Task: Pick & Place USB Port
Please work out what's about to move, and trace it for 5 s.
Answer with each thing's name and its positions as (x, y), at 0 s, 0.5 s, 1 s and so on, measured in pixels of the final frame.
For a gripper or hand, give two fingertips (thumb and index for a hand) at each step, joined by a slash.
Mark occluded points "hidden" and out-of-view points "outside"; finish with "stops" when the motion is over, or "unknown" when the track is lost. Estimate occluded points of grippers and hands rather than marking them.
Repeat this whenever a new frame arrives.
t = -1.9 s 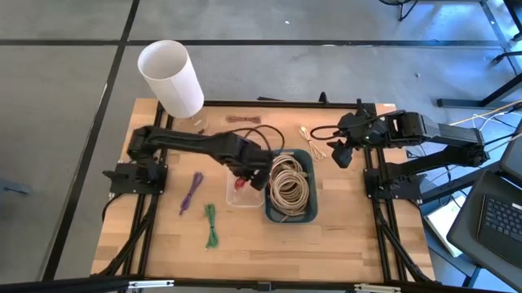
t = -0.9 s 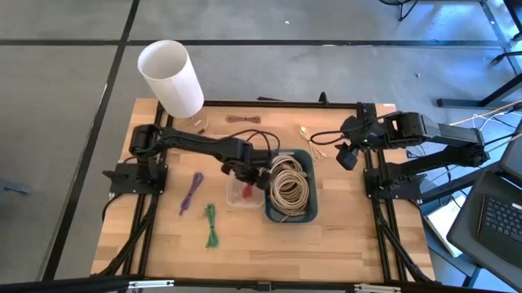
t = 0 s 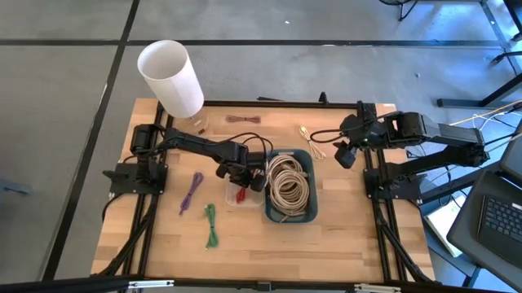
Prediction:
purple cable bundle: (191, 193) (191, 193) (191, 193) (191, 193) (191, 193) (191, 193) (191, 193) (195, 193) (214, 190) (240, 183) (252, 176)
robot's left gripper: (245, 186)/(245, 186) (245, 185)/(251, 188) (231, 178)/(238, 182) (186, 193)/(193, 198) (186, 203)/(194, 207) (189, 195)/(199, 200) (184, 194)/(194, 198) (188, 195)/(193, 197) (204, 182)/(205, 182) (246, 169)/(247, 170) (252, 181)/(252, 181)

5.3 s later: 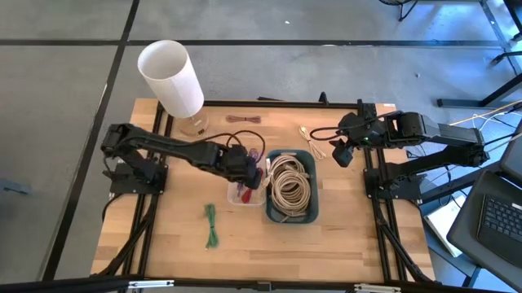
purple cable bundle: (246, 172) (249, 174) (249, 178) (249, 181) stops
robot's left gripper: (245, 176)/(245, 176) (245, 178)/(246, 178) (247, 182)/(248, 183) (248, 183)/(251, 185) (243, 180)/(251, 185) (240, 174)/(247, 179) (228, 202)/(233, 208) (217, 217)/(225, 220) (206, 226)/(215, 228) (207, 226)/(216, 227) (211, 227)/(217, 227)

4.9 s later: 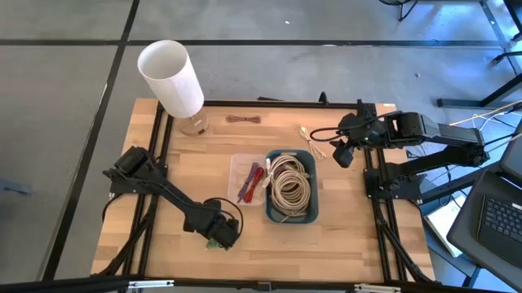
green cable bundle: (212, 226) (204, 214) (235, 172) (244, 170) (247, 178) (250, 183) stops
robot's left gripper: (211, 227)/(218, 228) (202, 214)/(202, 214) (236, 171)/(236, 171) (246, 172)/(246, 172) (250, 183)/(251, 183) (251, 183)/(254, 185) (252, 176)/(259, 179) (272, 134)/(276, 140) (271, 122)/(274, 132) stops

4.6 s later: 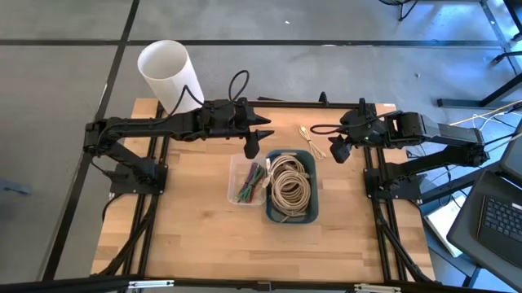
robot's left gripper: (271, 122)/(274, 131) (270, 123)/(273, 132) (263, 118)/(266, 126) (256, 116)/(257, 124) (251, 120)/(251, 128) (249, 119)/(249, 124) (247, 121)/(248, 128) (249, 126)/(249, 126) (250, 126)/(250, 126) (257, 126)/(257, 126) (255, 119)/(255, 128)

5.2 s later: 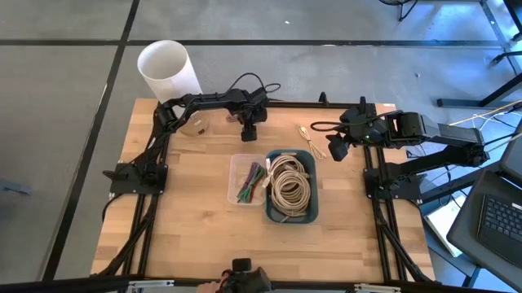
brown cable bundle: (243, 120) (243, 120) (243, 120) (243, 120) (243, 120) (243, 120) (244, 120) (260, 122) (275, 125) hidden hidden
human hand: (228, 286)/(227, 275) (225, 286)/(224, 276) (228, 284)/(231, 273) (232, 279)/(235, 268) (236, 271)/(230, 260) (233, 273)/(230, 263) (232, 276)/(231, 267) outside outside outside outside
robot's left gripper: (253, 124)/(253, 131) (252, 126)/(252, 129) (254, 128)/(254, 128) (259, 119)/(258, 120) (255, 110)/(255, 117) (256, 117)/(257, 124) (256, 121)/(256, 122) (277, 104)/(277, 105) (283, 142)/(282, 144) (250, 177)/(249, 177) (251, 191)/(249, 192)

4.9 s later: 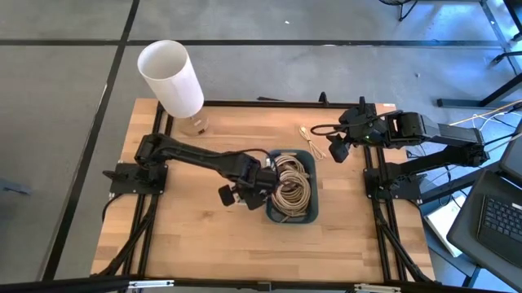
robot's left gripper: (252, 192)/(250, 192) (255, 191)/(253, 192) (252, 191)/(251, 191) (264, 186)/(256, 191) (263, 185)/(254, 192) (272, 149)/(266, 159) (212, 99)/(218, 112) (184, 124)/(190, 129) (201, 133)/(206, 139) stops
robot's right gripper: (326, 137)/(334, 129) (326, 138)/(333, 129) (326, 137)/(333, 129) (326, 137)/(333, 129) (326, 137)/(333, 129) (326, 137)/(333, 129) (326, 137)/(333, 129) (326, 128)/(335, 123) (321, 135)/(330, 130) (310, 140)/(317, 136) (308, 143)/(313, 141)

